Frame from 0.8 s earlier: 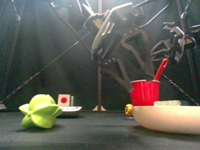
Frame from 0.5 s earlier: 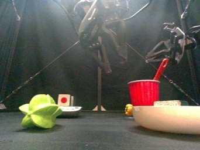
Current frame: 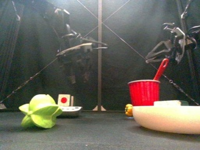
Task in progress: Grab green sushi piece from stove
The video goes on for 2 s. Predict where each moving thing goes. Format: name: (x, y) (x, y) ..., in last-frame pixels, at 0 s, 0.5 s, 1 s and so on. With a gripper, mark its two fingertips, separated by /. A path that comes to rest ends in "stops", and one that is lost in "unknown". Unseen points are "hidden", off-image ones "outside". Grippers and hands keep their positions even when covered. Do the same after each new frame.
left gripper: (73, 83)/(86, 81) (61, 94)/(76, 90) (59, 99)/(78, 95) (59, 103)/(77, 100) (61, 103)/(76, 100)

